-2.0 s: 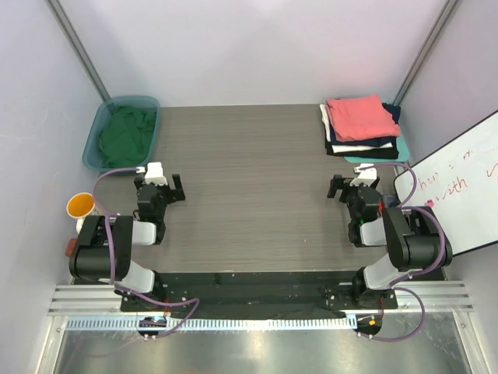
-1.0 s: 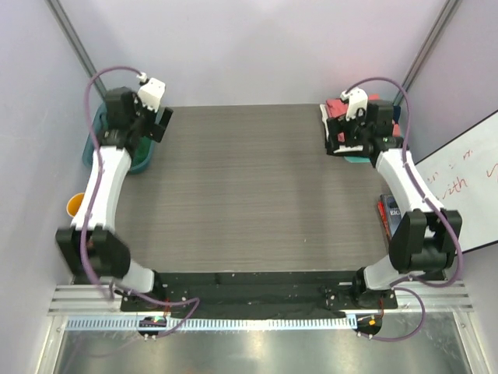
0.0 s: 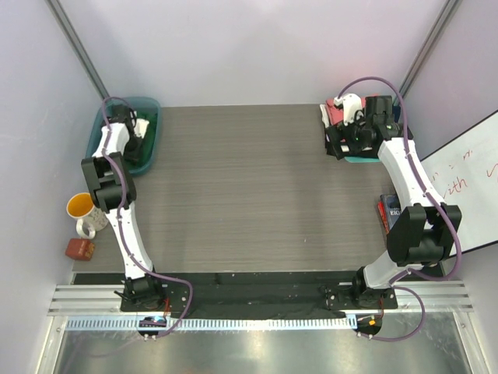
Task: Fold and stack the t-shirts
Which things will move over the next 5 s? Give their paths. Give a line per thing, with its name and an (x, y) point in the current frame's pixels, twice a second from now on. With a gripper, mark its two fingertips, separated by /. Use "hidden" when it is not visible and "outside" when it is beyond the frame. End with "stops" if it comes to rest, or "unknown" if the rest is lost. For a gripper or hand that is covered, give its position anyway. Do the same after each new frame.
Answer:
green t-shirt: (128, 137) (145, 131) (163, 125) (239, 158) (272, 181) (274, 185) (274, 185) (275, 184) (278, 181) (273, 149) (254, 111)
robot's left gripper: (125, 164)/(132, 167) (120, 146)/(120, 146) (145, 92)/(145, 92) (236, 125)/(241, 132) (212, 142)/(228, 163) (171, 149)/(193, 163) (155, 145)/(179, 157) (151, 146)/(176, 158) (152, 149)/(177, 160) (161, 146)/(184, 158) (171, 136)/(194, 148)
robot's right gripper: (333, 151)/(356, 139) (335, 151)/(358, 139) (334, 154)/(357, 142) (317, 149)/(340, 135) (299, 175)/(315, 154) (264, 200)/(273, 179) (233, 185)/(243, 167) (232, 205)/(238, 189) (243, 186)/(243, 186) (252, 97)/(252, 96) (253, 39)/(253, 37)

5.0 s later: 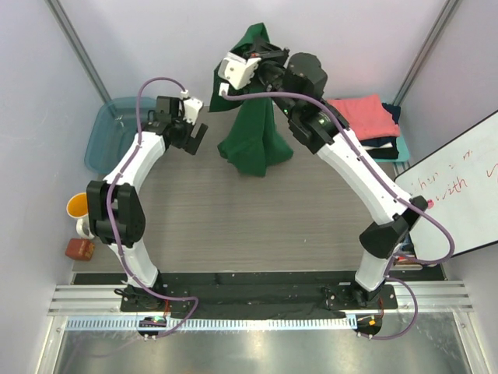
green t-shirt: (253, 109) (269, 114) (303, 124) (306, 134) (307, 134) (304, 135) (293, 137) (283, 140) (279, 148) (267, 167) (260, 178)
robot's left gripper: (171, 136)/(194, 148) (213, 142)/(230, 156) (248, 157)/(260, 169) (276, 163)/(287, 178) (279, 175)/(279, 175) (269, 172)/(269, 172) (193, 119)/(193, 119) (171, 111)/(171, 111) (166, 118)/(166, 118) (179, 136)/(179, 136) (184, 147)/(184, 147)
robot's right gripper: (253, 38)/(253, 37) (283, 39)/(283, 38) (316, 57)/(317, 56) (321, 71)/(322, 70) (322, 72)/(323, 71) (330, 74)/(331, 73) (353, 102)/(354, 102) (385, 106)/(386, 105) (358, 141)/(367, 133) (312, 154)/(329, 135) (259, 177)/(269, 162)

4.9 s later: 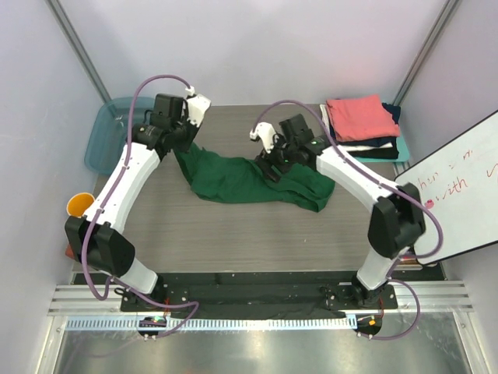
green t-shirt: (260, 178) (259, 178) (258, 178) (258, 178) (258, 178) (258, 178) (262, 167) (265, 156) (266, 148) (261, 115) (272, 94)
robot's left gripper: (185, 142)/(185, 142) (182, 148)/(182, 148) (180, 148)/(180, 148) (179, 147)/(179, 147) (178, 148)/(178, 148) (178, 151)/(178, 151) (168, 150)/(168, 150) (168, 135)/(168, 135) (169, 117)/(169, 117) (162, 72)/(162, 72) (150, 63)/(150, 63)
robot's right gripper: (265, 176)/(276, 160) (256, 173)/(265, 156) (262, 195)/(267, 176) (238, 194)/(241, 175) (223, 198)/(224, 180) (223, 193)/(223, 192) (245, 155)/(245, 155) (296, 122)/(296, 122) (308, 112)/(308, 112) (324, 62)/(324, 62) (362, 33)/(362, 33)

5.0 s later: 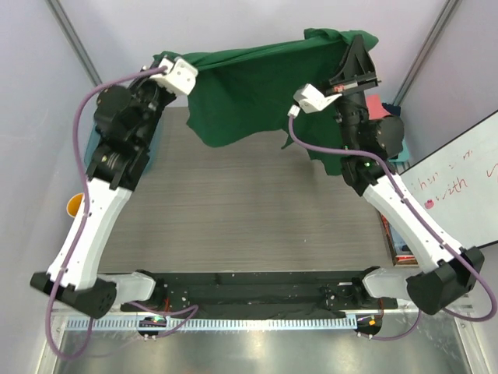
green t-shirt: (272, 93) (261, 123) (264, 153) (257, 156) (257, 154) (257, 153) (257, 153) (257, 153) (257, 153) (255, 153) (252, 152)
robot's left gripper: (152, 62)/(152, 62) (140, 71)/(140, 71) (179, 120)/(179, 120) (153, 93)/(166, 113) (166, 134)/(175, 157) (170, 145)/(178, 167) (167, 144)/(175, 166) (163, 140)/(172, 162) (161, 138)/(170, 160) (164, 143)/(172, 163) (183, 164)/(186, 186)
robot's right gripper: (360, 33)/(360, 33) (367, 28)/(367, 28) (309, 86)/(309, 86) (317, 86)/(327, 71) (304, 179)/(307, 158) (290, 225)/(287, 207) (274, 233)/(270, 216) (269, 230)/(267, 217) (273, 229)/(271, 217) (282, 216)/(282, 216) (306, 172)/(306, 172)

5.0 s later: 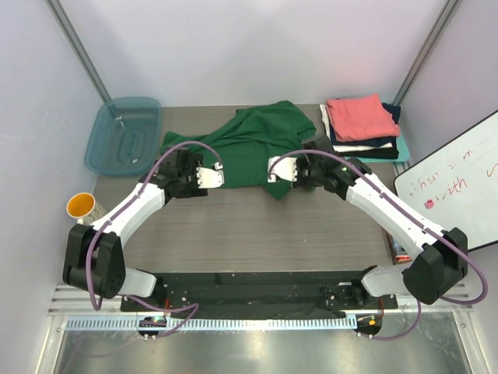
robot's left gripper: (183, 164)/(186, 186) (189, 173)/(189, 194) (190, 169)/(190, 191) (189, 164)/(190, 185) (189, 162)/(190, 183) (188, 161)/(189, 183) (188, 156)/(189, 178) (188, 157)/(189, 177) (188, 159)/(189, 179) (177, 177)/(176, 196) (179, 173)/(178, 178)
robot's right gripper: (306, 172)/(306, 172) (317, 171)/(317, 171) (303, 176)/(303, 173) (308, 178)/(308, 169) (327, 204)/(328, 192) (324, 182)/(325, 172) (320, 181)/(320, 172) (318, 172)/(318, 172) (327, 139)/(327, 139) (331, 137)/(331, 137) (332, 136)/(332, 136)

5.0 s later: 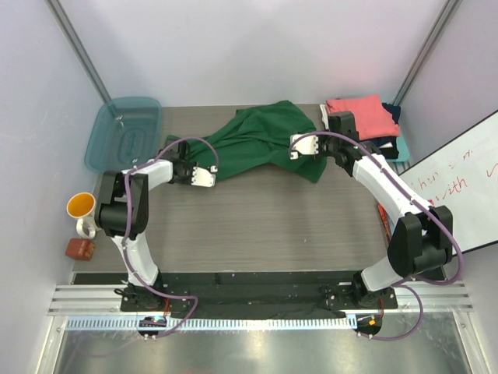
green t-shirt: (254, 145) (260, 140) (256, 130) (240, 129) (258, 152) (249, 142) (248, 90) (245, 83) (247, 127) (250, 171) (251, 175)
robot's left gripper: (179, 175)/(178, 177) (180, 173)/(180, 173) (163, 112)/(163, 112) (140, 114)/(140, 114) (128, 84)/(128, 84) (151, 79)/(151, 79) (106, 1)/(106, 1) (154, 127)/(154, 127) (170, 167)/(170, 167) (168, 207)/(168, 207) (163, 202)/(163, 202)
robot's right gripper: (332, 136)/(332, 136) (338, 125)/(338, 125) (350, 86)/(350, 86) (390, 80)/(390, 80) (404, 33)/(404, 33) (348, 44)/(348, 44) outside (349, 108)/(349, 108) (342, 163)/(342, 163) (340, 183)/(340, 183) (335, 166)/(335, 166)

